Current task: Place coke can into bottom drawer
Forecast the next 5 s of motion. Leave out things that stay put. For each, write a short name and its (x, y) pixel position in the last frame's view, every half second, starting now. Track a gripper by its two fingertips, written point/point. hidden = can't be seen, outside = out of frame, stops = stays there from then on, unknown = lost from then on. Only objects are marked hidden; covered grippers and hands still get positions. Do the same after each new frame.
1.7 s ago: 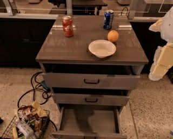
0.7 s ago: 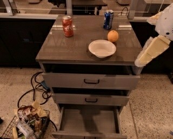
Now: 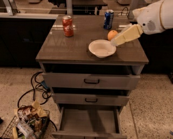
robot gripper with yellow fingers: (113, 43)/(134, 12) (106, 34)/(131, 5) (98, 28)/(123, 2) (89, 25)/(113, 3) (81, 24)/(103, 5) (73, 24)/(94, 8) (67, 25)/(87, 11) (63, 26)/(82, 14) (61, 28)/(78, 17) (61, 28)/(73, 20) (62, 27)/(68, 21)

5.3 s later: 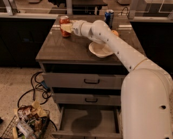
red coke can: (65, 27) (64, 26) (64, 23) (65, 16) (68, 9) (76, 11) (84, 21) (84, 23) (85, 26) (92, 46) (100, 65)
robot gripper with yellow fingers: (62, 27)/(67, 22) (61, 26)/(66, 21) (61, 24)/(67, 18) (61, 16)/(67, 10) (64, 8)/(70, 3) (72, 10)/(78, 4) (79, 22)/(86, 14) (80, 24)/(87, 15) (81, 27)/(88, 18) (89, 48)/(96, 38) (96, 67)/(103, 57)

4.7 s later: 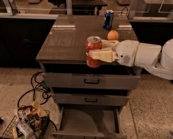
red coke can: (94, 52) (103, 71) (104, 87) (103, 100) (101, 113) (100, 120) (97, 122) (94, 123) (89, 122) (86, 120) (83, 119)
robot gripper with yellow fingers: (91, 54)/(98, 43) (99, 74)/(106, 64) (102, 90)/(108, 80) (100, 103)/(107, 93) (99, 117)/(105, 106) (98, 124)/(103, 112) (96, 126)/(100, 115) (93, 127)/(96, 116) (89, 126)/(92, 115) (85, 123)/(88, 114) (83, 123)/(85, 114)

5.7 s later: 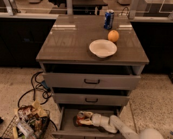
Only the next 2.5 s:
red coke can: (81, 119) (79, 117) (78, 118) (78, 119) (77, 119) (76, 120)
robot gripper with yellow fingers: (80, 122)/(82, 113) (78, 120)/(81, 112) (78, 120)/(80, 112) (77, 121)/(80, 113) (76, 122)/(79, 114) (75, 123)/(78, 115)

